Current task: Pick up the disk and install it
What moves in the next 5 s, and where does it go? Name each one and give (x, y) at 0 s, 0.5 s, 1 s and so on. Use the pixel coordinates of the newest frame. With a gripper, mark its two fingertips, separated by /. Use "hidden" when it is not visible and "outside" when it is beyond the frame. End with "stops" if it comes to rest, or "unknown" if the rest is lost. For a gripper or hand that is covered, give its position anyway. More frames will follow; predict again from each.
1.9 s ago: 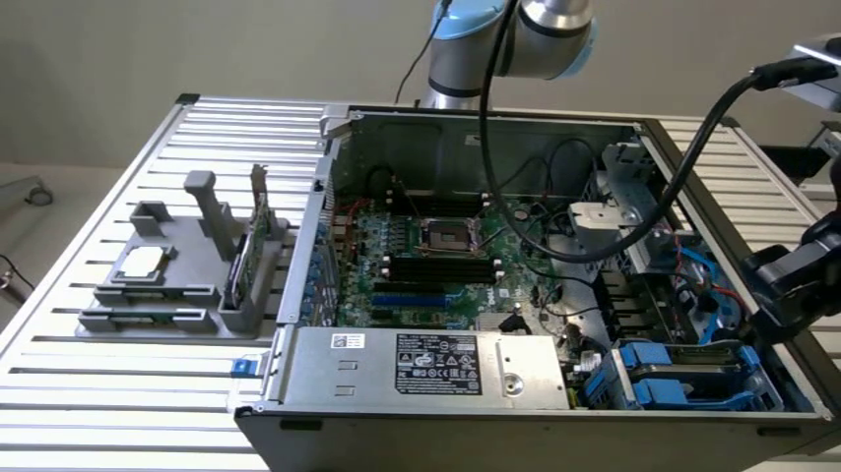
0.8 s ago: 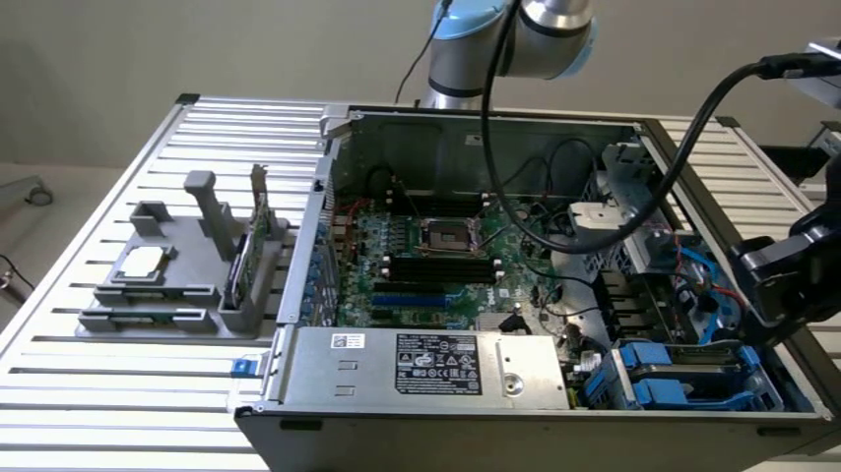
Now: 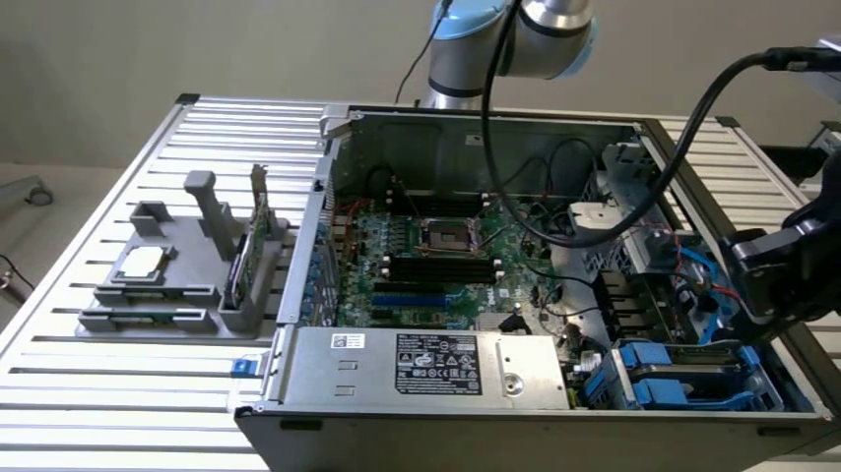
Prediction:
gripper: (745, 335)/(744, 335) (745, 336)/(745, 336) (744, 337)/(743, 337) (742, 339)/(742, 339) (747, 343)/(733, 339) (758, 349)/(719, 337) (754, 352)/(715, 338) (747, 354)/(712, 339) (736, 353)/(712, 341) (732, 351)/(709, 338) (734, 351)/(701, 331)

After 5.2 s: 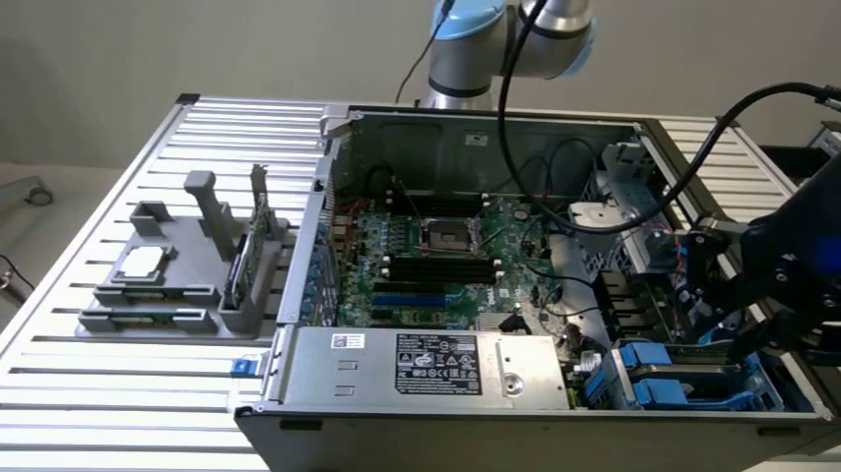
gripper: (733, 350)/(701, 330) (732, 345)/(702, 324) (734, 339)/(705, 318) (735, 338)/(706, 316) (737, 339)/(710, 316) (739, 340)/(711, 316) (738, 341)/(711, 317) (738, 346)/(711, 322) (749, 346)/(722, 322) stops

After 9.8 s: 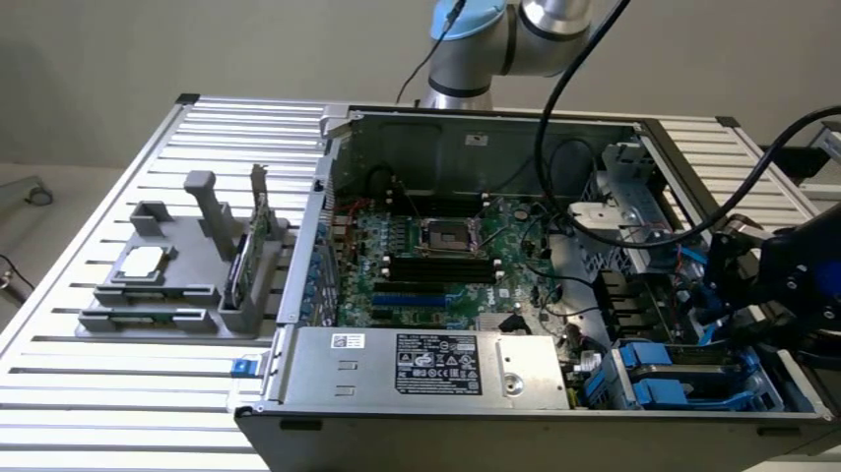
gripper: (733, 340)/(707, 317) (723, 332)/(714, 325) (719, 331)/(713, 325) (720, 327)/(713, 321) (719, 326)/(712, 320) (714, 325)/(708, 320) (714, 325)/(707, 319) (714, 325)/(708, 319) (714, 325)/(707, 319) (713, 330)/(707, 323) (715, 339)/(709, 332)

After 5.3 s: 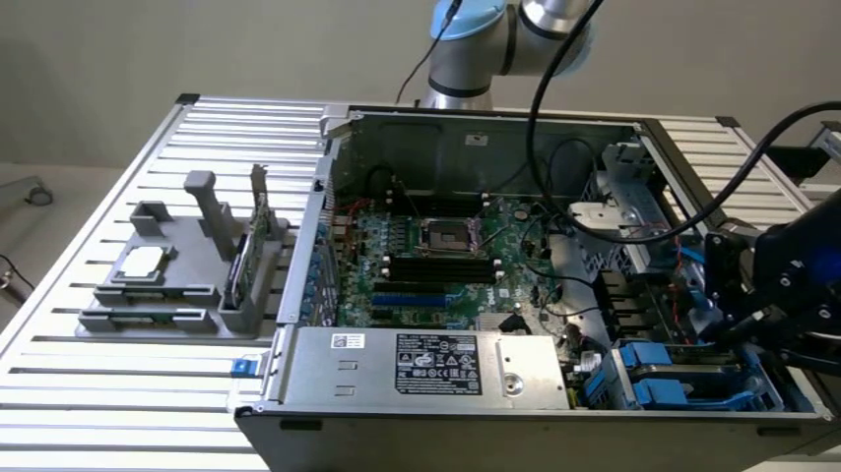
gripper: (717, 343)/(710, 336) (722, 342)/(715, 335) (729, 336)/(723, 330) (733, 337)/(727, 330) (737, 344)/(731, 337) (742, 355)/(736, 348) (742, 362)/(735, 355) (733, 364)/(726, 357) (723, 365)/(716, 357) (716, 364)/(709, 357) (711, 363)/(705, 355)

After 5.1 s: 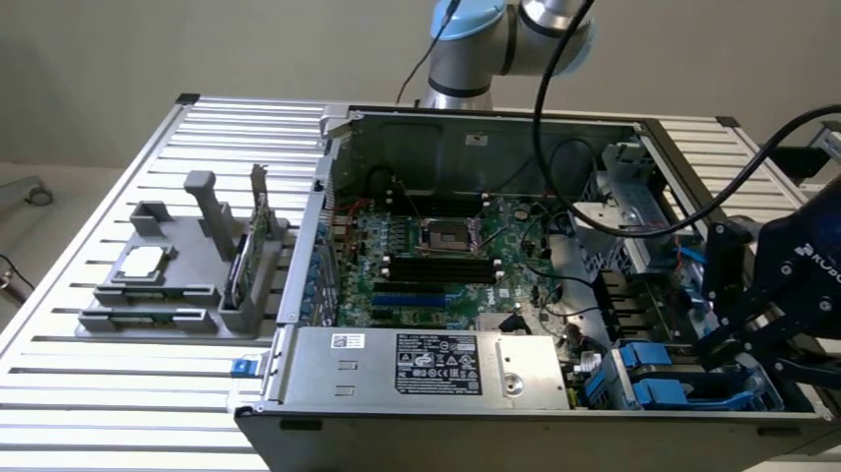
gripper: (710, 362)/(704, 354) (699, 347)/(693, 339) (695, 330)/(689, 323) (696, 324)/(691, 318) (698, 323)/(692, 316) (699, 322)/(694, 315) (700, 323)/(695, 316) (701, 324)/(696, 317) (701, 324)/(697, 317) (703, 325)/(699, 318) (707, 328)/(703, 321)

